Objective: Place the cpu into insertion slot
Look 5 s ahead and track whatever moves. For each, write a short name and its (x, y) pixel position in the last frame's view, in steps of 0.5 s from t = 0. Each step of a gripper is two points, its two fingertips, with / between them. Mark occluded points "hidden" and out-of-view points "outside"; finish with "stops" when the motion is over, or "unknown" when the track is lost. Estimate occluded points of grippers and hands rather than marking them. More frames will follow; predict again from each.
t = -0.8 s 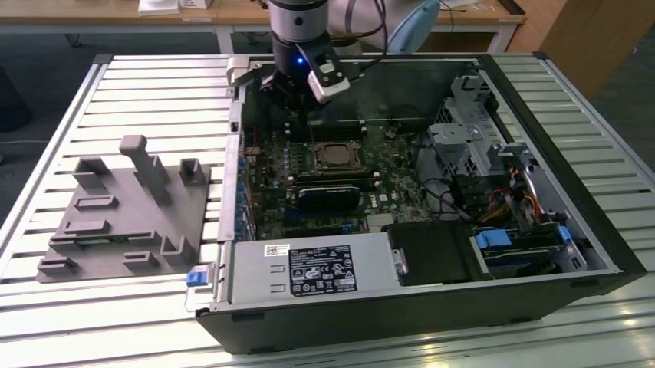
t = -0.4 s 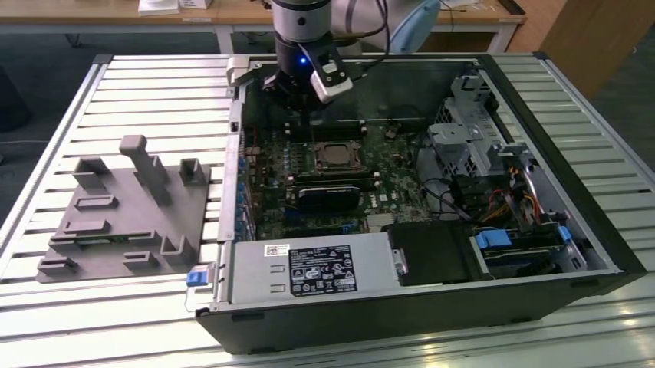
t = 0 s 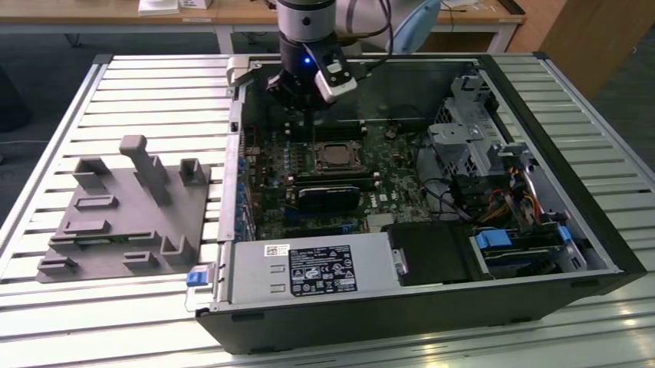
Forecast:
metal CPU socket lever: (312, 128) (322, 131) (332, 135) stops
gripper: (309, 131)/(309, 131) (314, 131)/(313, 131) (318, 130)/(317, 130) (320, 130)/(320, 130) (321, 127)/(321, 127) (324, 128)/(323, 128) (327, 129)/(326, 129) (329, 130)/(329, 130) (330, 132)/(330, 132) stops

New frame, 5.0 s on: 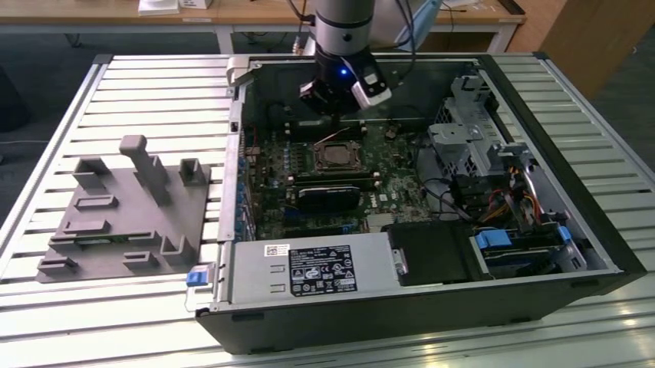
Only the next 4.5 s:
gripper: (334, 132)/(334, 132) (336, 133)/(335, 133) (337, 134)/(337, 134) (340, 134)/(339, 134) (341, 136)/(340, 136) (341, 138)/(341, 138) (342, 140)/(342, 140) stops

